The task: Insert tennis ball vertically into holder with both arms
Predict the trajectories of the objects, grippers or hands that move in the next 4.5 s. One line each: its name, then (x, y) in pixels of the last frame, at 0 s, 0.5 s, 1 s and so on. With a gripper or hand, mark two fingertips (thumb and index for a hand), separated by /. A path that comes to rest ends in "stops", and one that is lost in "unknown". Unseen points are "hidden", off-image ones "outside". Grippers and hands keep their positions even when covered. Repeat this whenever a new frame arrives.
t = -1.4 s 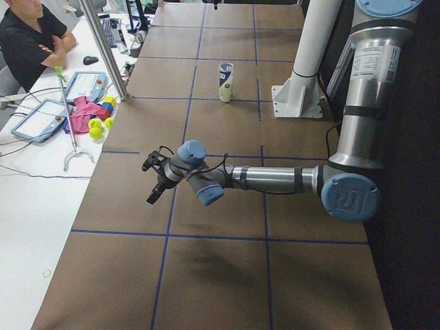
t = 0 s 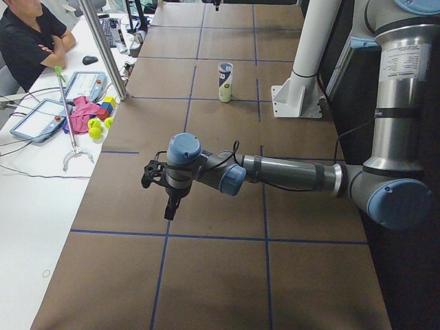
human hand on the left: (47, 45)/(39, 45) (47, 45)/(39, 45) (47, 45)/(39, 45) (47, 45)/(39, 45) (47, 45)/(39, 45) (47, 45)/(39, 45) (47, 45)/(39, 45) (45, 45)/(37, 46) (41, 46)/(33, 46) (37, 46)/(29, 47)
robot's left gripper: (171, 217)/(179, 195) (189, 222)/(196, 200) (209, 230)/(211, 206) (218, 227)/(219, 203) (220, 230)/(220, 206) (220, 232)/(221, 207) (220, 231)/(221, 207) (216, 228)/(218, 203) stops

